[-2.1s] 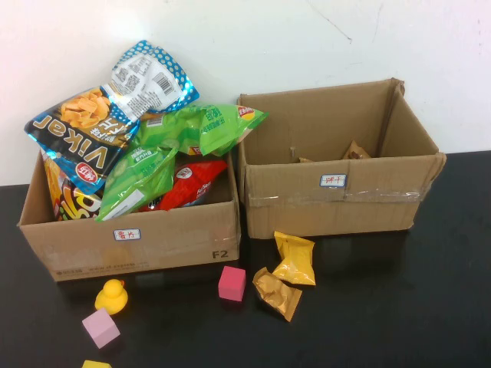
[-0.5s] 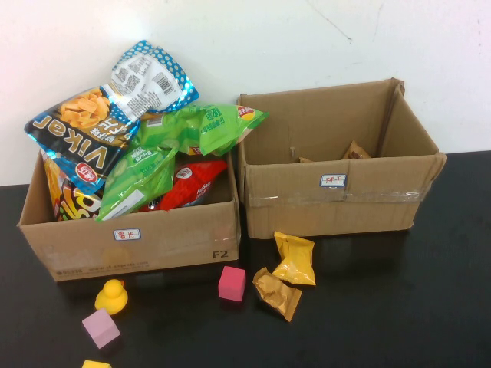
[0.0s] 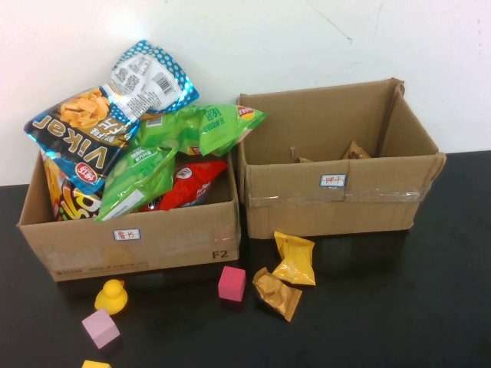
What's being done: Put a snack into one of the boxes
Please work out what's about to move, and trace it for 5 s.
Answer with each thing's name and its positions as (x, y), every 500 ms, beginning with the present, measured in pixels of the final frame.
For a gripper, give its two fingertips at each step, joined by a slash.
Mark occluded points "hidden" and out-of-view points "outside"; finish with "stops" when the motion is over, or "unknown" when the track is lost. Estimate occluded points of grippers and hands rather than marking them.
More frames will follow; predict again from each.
gold-brown snack packet: (277, 294) (277, 294) (277, 294) (277, 294) (277, 294) (277, 294) (277, 294) (277, 294) (277, 294) (269, 294) (263, 298)
robot's right gripper: outside outside outside (481, 250)/outside (293, 256)/(318, 245) (257, 225)/(289, 225) (274, 233)/(306, 235) (265, 252)/(296, 253) (244, 276)/(271, 258) (243, 278)/(266, 259) (241, 270)/(253, 261)

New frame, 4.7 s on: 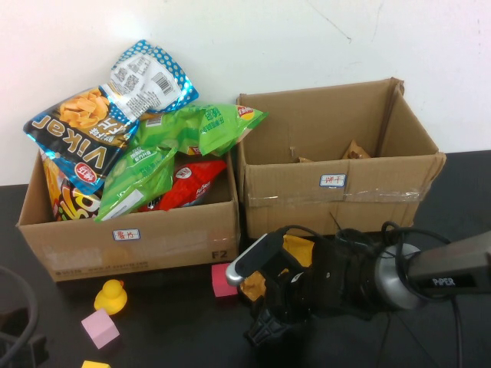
gold-brown snack packet: (264, 294) (262, 300) (259, 305) (257, 311) (255, 310) (252, 308) (252, 316) (252, 268) (310, 135) hidden hidden
robot's left gripper: outside outside outside outside outside outside outside outside outside (2, 269)/(2, 269) (7, 268)/(8, 267)
robot's right gripper: (244, 279)/(258, 267) (237, 242)/(251, 233) (219, 250)/(248, 232) (215, 279)/(240, 256) (211, 285)/(230, 256) (226, 291)/(242, 259) (240, 300)/(247, 287) (230, 270)/(236, 260) (280, 48)/(292, 37) (300, 129)/(318, 125) (279, 95)/(305, 83)

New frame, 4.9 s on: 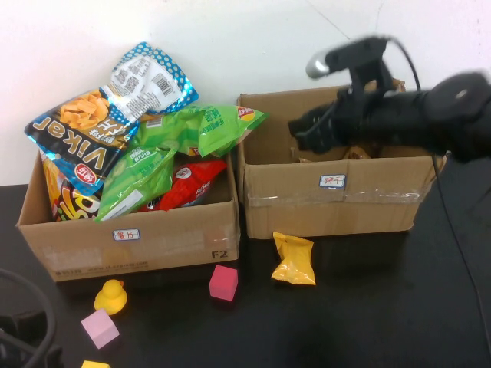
yellow snack packet: (294, 259) (294, 259) (294, 259) (294, 259) (291, 259) (274, 261) (269, 262) (268, 263) (266, 264) (265, 248) (274, 171)
robot's left gripper: (7, 268)/(7, 268) (8, 268)/(8, 268) (10, 267)/(10, 267) (13, 268)/(13, 268) (16, 268)/(16, 268) (17, 268)/(17, 268) (17, 269)/(18, 269) (19, 271)/(19, 271) stops
robot's right gripper: (286, 100)/(313, 91) (316, 229)/(336, 212) (303, 218)/(333, 229) (266, 219)/(298, 220) (268, 241)/(299, 236) (266, 257)/(281, 249) (256, 226)/(291, 225) (236, 229)/(272, 220) (260, 257)/(293, 245) (264, 248)/(278, 242) (280, 142)/(294, 136)

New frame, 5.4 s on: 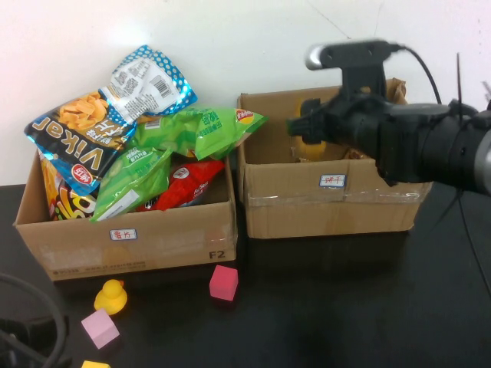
robot's left gripper: (24, 272)/(24, 272) outside outside outside outside outside outside outside stops
robot's right gripper: (303, 102)/(338, 100) (332, 60)/(341, 55) (326, 86)/(327, 86) outside outside outside outside outside outside outside outside

